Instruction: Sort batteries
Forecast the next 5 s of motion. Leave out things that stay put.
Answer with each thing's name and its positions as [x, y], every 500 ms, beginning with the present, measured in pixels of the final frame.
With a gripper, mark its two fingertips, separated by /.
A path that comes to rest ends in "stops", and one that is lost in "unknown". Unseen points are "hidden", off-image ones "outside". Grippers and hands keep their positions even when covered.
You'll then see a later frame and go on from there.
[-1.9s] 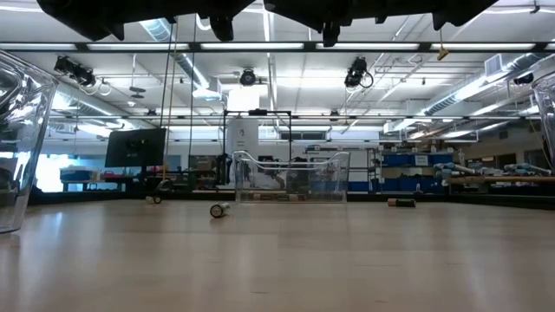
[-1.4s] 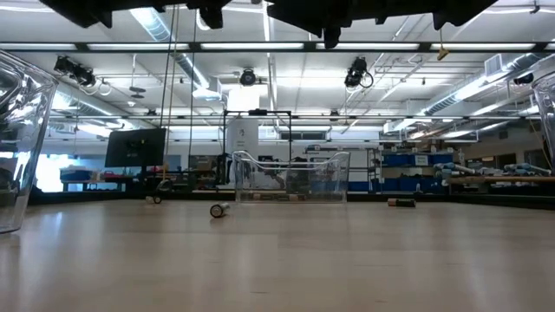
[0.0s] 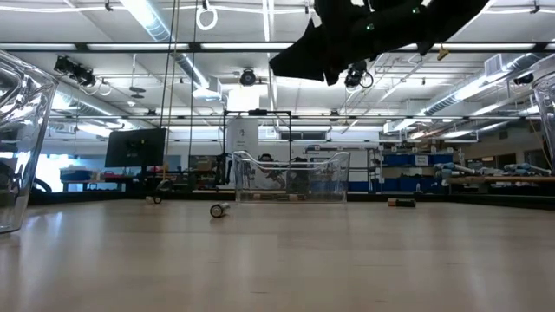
robot's left gripper: outside outside outside outside outside [94, 48]/[93, 48] [160, 43]/[160, 43] [187, 66]/[187, 65] [191, 76]/[190, 75] [192, 77]/[192, 77] [196, 95]/[196, 95]
robot's right gripper: [271, 65]/[274, 72] [272, 70]/[275, 76] [273, 74]/[276, 80] [273, 75]/[277, 81] [275, 78]/[277, 83] [275, 80]/[278, 85] [284, 89]/[285, 91] [302, 117]/[303, 117] [332, 134]/[333, 135] [354, 133]/[357, 134] [305, 149]/[310, 153]

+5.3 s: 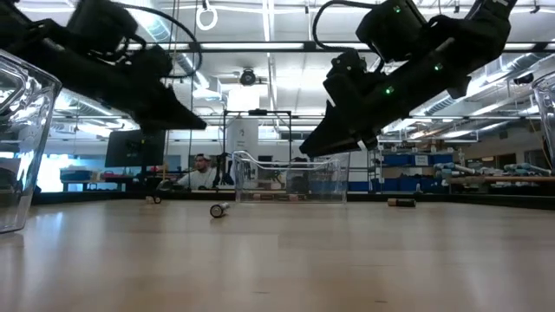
black and copper battery: [150, 199] [150, 199] [150, 199] [154, 200] [158, 201] [158, 202] [160, 202] [164, 202] [180, 191] [235, 135] [262, 132]
black and copper battery: [157, 199] [157, 199] [157, 199] [167, 200] [177, 200] [192, 200] [209, 200] [226, 200] [232, 200] stops
robot's left gripper: [204, 126]/[204, 126] [146, 173]/[146, 173] [146, 191]/[146, 191] [154, 200]/[154, 200] [157, 193]/[158, 193] [159, 184]/[158, 184] [165, 186]/[159, 194] [159, 204]/[152, 211] [164, 201]/[163, 201] [239, 121]/[240, 121] [273, 136]/[274, 135]

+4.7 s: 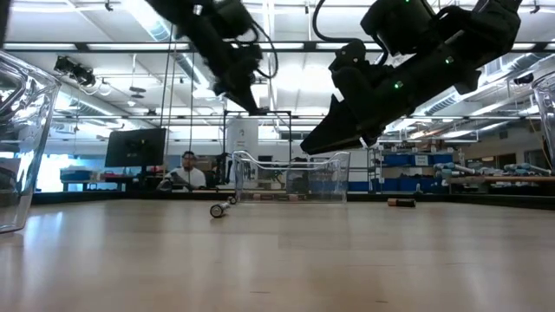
black and copper battery: [258, 112] [265, 146] [272, 180] [275, 186] [277, 192] [278, 198] stops
robot's left gripper: [254, 114]/[255, 113] [271, 160]/[273, 160] [271, 182]/[273, 182] [270, 182]/[274, 182] [283, 139]/[285, 140] [265, 87]/[265, 87] [214, 75]/[214, 75] [199, 85]/[199, 85] stops
robot's right gripper: [302, 148]/[308, 152] [302, 148]/[308, 152] [302, 148]/[308, 152] [302, 148]/[308, 152] [302, 148]/[308, 152] [303, 149]/[308, 152] [298, 140]/[304, 146] [354, 175]/[358, 173] outside outside outside

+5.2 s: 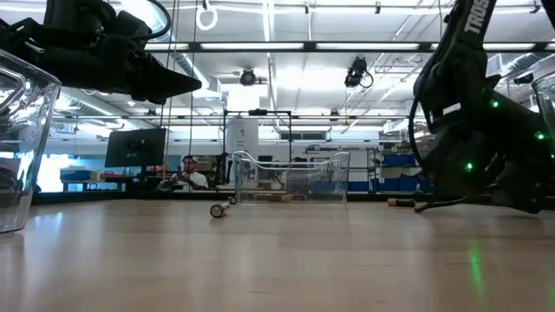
silver battery: hidden hidden hidden hidden hidden [549, 209] [523, 207] [431, 166] [346, 97] [266, 24] [267, 24]
robot's left gripper: [199, 84]/[199, 84] [199, 85]/[199, 85] [199, 85]/[199, 85] [199, 86]/[199, 86] [198, 88]/[198, 88] [198, 88]/[198, 88] [198, 88]/[198, 88] [198, 87]/[198, 86] [200, 72]/[198, 67] [239, 55]/[231, 37] [268, 42]/[258, 18]
robot's right gripper: outside outside outside outside outside outside/[553, 215] [538, 215]/[529, 213] [435, 170]/[431, 170] [295, 47]/[295, 51] [267, 14]/[267, 19] [267, 12]/[267, 17]

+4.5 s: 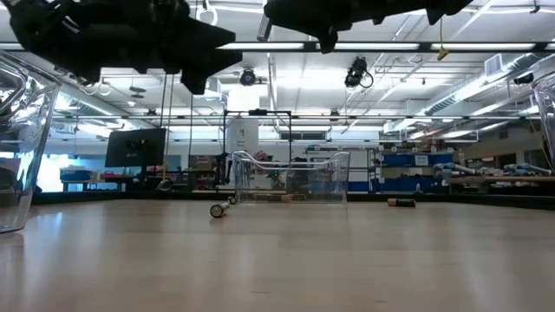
robot's left gripper: [239, 55]/[231, 37] [268, 42]/[258, 18] [274, 31]/[270, 22] [269, 28]/[266, 23] [175, 6]/outside outside outside outside outside outside outside
robot's right gripper: [267, 14]/[267, 19] [267, 12]/[267, 17] [267, 11]/[267, 17] [272, 0]/[274, 10] [306, 18]/[306, 22] [304, 50]/[304, 51] [304, 50]/[304, 50] [306, 54]/[306, 54] [305, 54]/[306, 54] [305, 54]/[306, 54] [331, 103]/[333, 104]

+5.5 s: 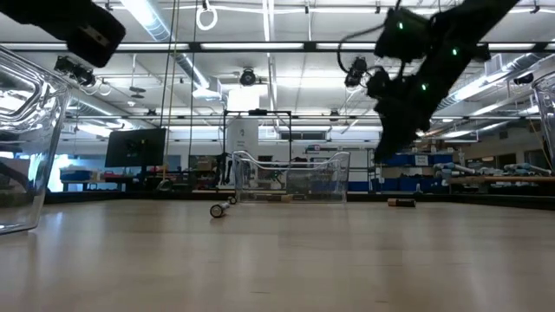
black and copper battery: [401, 203] [401, 203] [403, 203] [381, 172] [343, 120] [319, 142] [298, 183] [296, 191] [298, 192] [300, 194] [304, 198]
robot's left gripper: [91, 12]/[90, 11] [131, 24]/[130, 23] [132, 27]/[131, 26] [134, 27]/[133, 26] [145, 32]/[144, 31] [147, 28]/[146, 27] [148, 25]/[146, 24] [147, 25]/[146, 24] [147, 24]/[146, 23] [148, 22]/[147, 20] [179, 48]/[179, 48]
robot's right gripper: [374, 158]/[377, 158] [400, 194]/[407, 192] [407, 207]/[413, 206] [407, 206]/[408, 206] [363, 146]/[365, 147] [297, 92]/[300, 93] [291, 161]/[294, 162] [304, 184]/[307, 184] [304, 185]/[307, 185] [305, 185]/[310, 185] [296, 132]/[297, 132]

